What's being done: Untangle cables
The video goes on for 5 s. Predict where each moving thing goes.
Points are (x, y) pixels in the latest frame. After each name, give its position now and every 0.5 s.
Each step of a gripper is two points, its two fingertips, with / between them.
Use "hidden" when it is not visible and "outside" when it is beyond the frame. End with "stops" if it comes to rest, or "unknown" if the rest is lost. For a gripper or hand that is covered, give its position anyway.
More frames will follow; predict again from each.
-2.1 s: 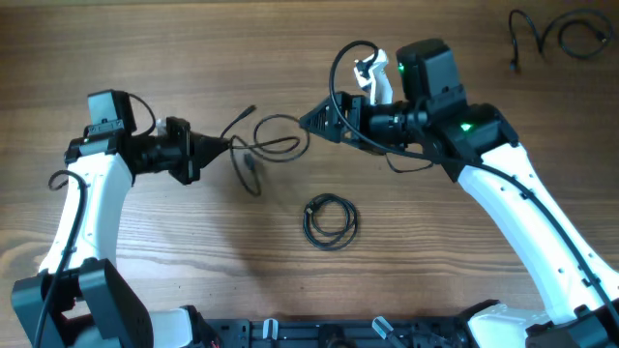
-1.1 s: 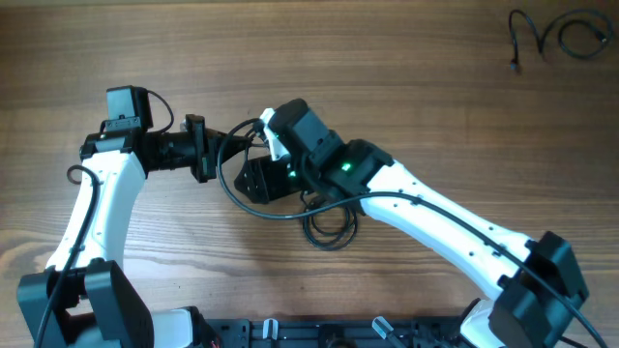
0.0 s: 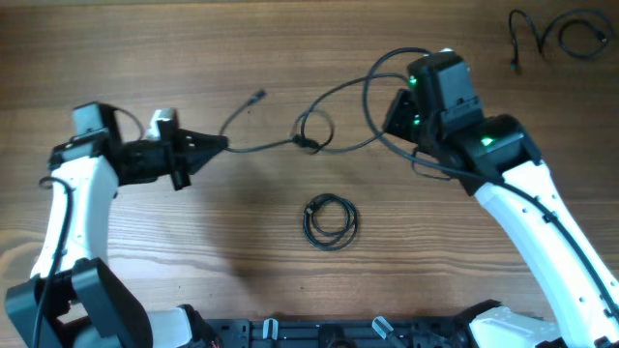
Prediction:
long black cable: (317, 120) (319, 119) (329, 134) (339, 144) (348, 156) (346, 172) (327, 192) stops
robot's left gripper: (228, 142)/(227, 142) (170, 157)/(170, 157) (144, 182)/(144, 182) (143, 183)/(143, 183) (146, 179)/(146, 179) (164, 175)/(165, 168) (160, 194)/(172, 148) (150, 184)/(171, 143) (191, 202)/(234, 178) stops
robot's right gripper: (404, 109)/(405, 109) (474, 101)/(474, 102) (528, 111)/(528, 112) (571, 119)/(571, 120) (576, 140)/(576, 141) (538, 110)/(569, 149) (392, 124)/(429, 123) (324, 178)/(355, 161) (310, 184)/(336, 165) (309, 192)/(338, 171) (316, 189)/(328, 180)

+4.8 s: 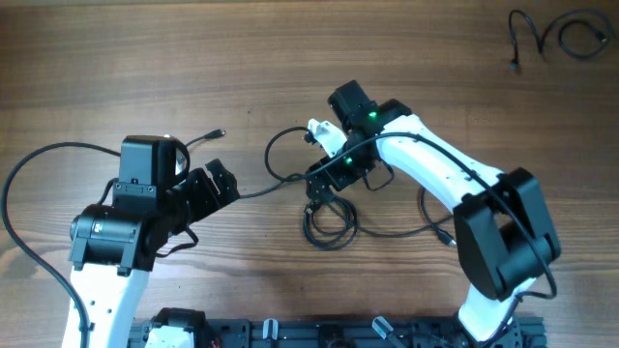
long black cable: (327, 192) (357, 164) (397, 103) (388, 50) (419, 70) (459, 90) (508, 101) (546, 110) stops
robot's right gripper: (310, 195)/(337, 176) (337, 150)/(337, 150) (449, 11)/(449, 11) outside outside outside outside outside (608, 90)/outside (496, 109)/(523, 137) (512, 131)/(517, 136)

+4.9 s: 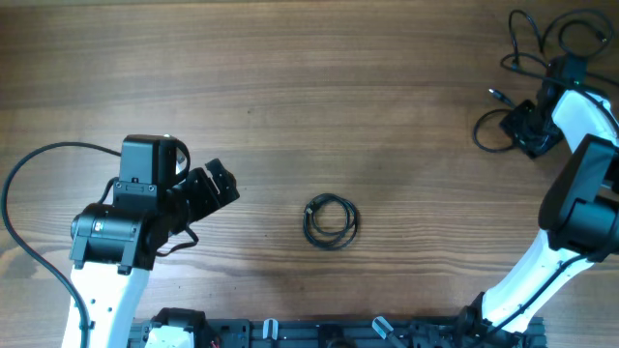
long black cable: (546, 112) (542, 101) (540, 102) (540, 102) (538, 100) (531, 94) stops
robot's right gripper: (509, 133)/(523, 147) (502, 96)/(519, 115) (507, 87)/(541, 117) outside outside (605, 88)/outside outside (398, 125)/(434, 138) (377, 143)/(417, 153) (377, 139)/(417, 149) (382, 138)/(424, 148)

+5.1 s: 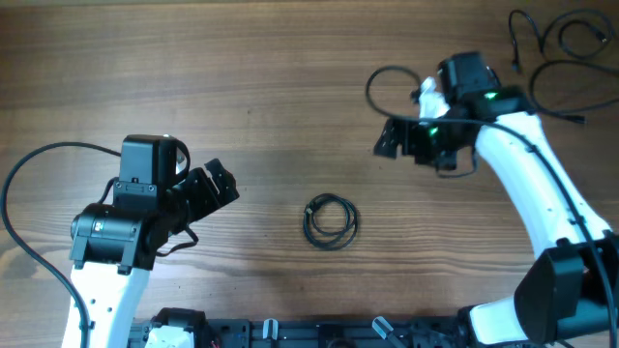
short black cable: (331, 221) (331, 221) (331, 221) (331, 221) (331, 221) (329, 221) (324, 218) (330, 212) (327, 204) (315, 198) (337, 192)
robot's left gripper: (187, 204)/(232, 179) (187, 204)/(232, 179) (196, 204)/(239, 178) (243, 229)/(285, 214) (280, 234)/(312, 228) (285, 229)/(307, 224) (292, 225)/(303, 223) (305, 226)/(306, 226) (302, 216)/(302, 216) (278, 210)/(278, 210) (314, 193)/(315, 193)
robot's right gripper: (375, 153)/(414, 161) (339, 206)/(373, 216) (334, 204)/(375, 218) (340, 204)/(382, 216) (364, 209)/(395, 216) (364, 209)/(392, 216) (359, 210)/(387, 216) (350, 209)/(375, 215) (362, 213)/(385, 218) (364, 201)/(396, 208) (357, 207)/(389, 213)

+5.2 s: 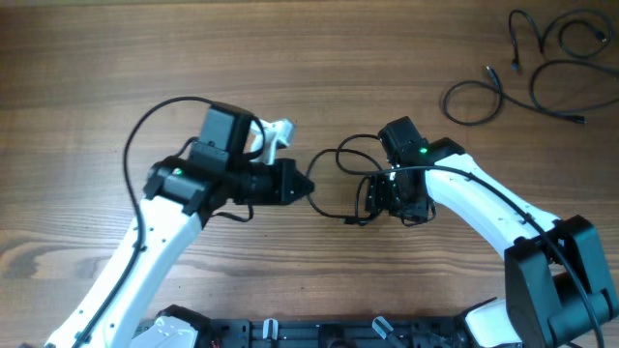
short black cable: (346, 189) (314, 184) (303, 183) (311, 193) (316, 199) (316, 189) (320, 158) (328, 157) (337, 163) (339, 168) (316, 168)
robot's left gripper: (312, 187)/(312, 187) (263, 183)/(263, 183) (274, 176)/(275, 176) (290, 193)/(290, 193) (291, 194)/(291, 194) (246, 197)/(246, 197) (266, 197)/(272, 194) (286, 186)/(311, 174) (290, 162)/(291, 161) (278, 174)/(278, 174) (287, 170)/(287, 170)
robot's right gripper: (370, 208)/(401, 215) (332, 194)/(370, 202) (317, 200)/(348, 205) (321, 197)/(335, 199) (336, 202)/(336, 202) (365, 184)/(366, 185) (359, 146)/(359, 146) (377, 141)/(377, 141) (358, 156)/(358, 156) (426, 167)/(433, 171) (385, 147)/(428, 162)

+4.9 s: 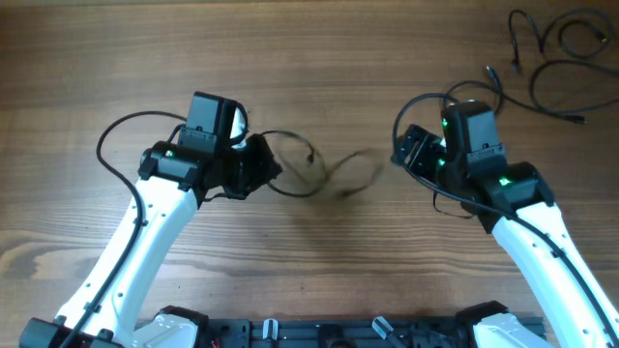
short black cable: (317, 168) (311, 169) (353, 185) (352, 183) (352, 181) (351, 180) (377, 150) (474, 164) hidden (573, 169) (553, 181)
robot's left gripper: (279, 169)/(279, 169) (297, 155)/(297, 155) (337, 157)/(337, 157) (338, 157)/(338, 157) (330, 179)/(347, 135) (299, 174)/(319, 129) (266, 197)/(288, 152) (262, 199)/(285, 154) (262, 199)/(285, 154) (262, 197)/(285, 153) (263, 192)/(285, 148)
robot's right gripper: (398, 143)/(440, 165) (348, 166)/(382, 157) (338, 178)/(360, 153) (332, 191)/(344, 174) (350, 167)/(351, 167) (372, 165)/(373, 165) (405, 132)/(405, 133) (505, 123)/(506, 124) outside (586, 132)/(587, 132) (511, 137)/(533, 141)

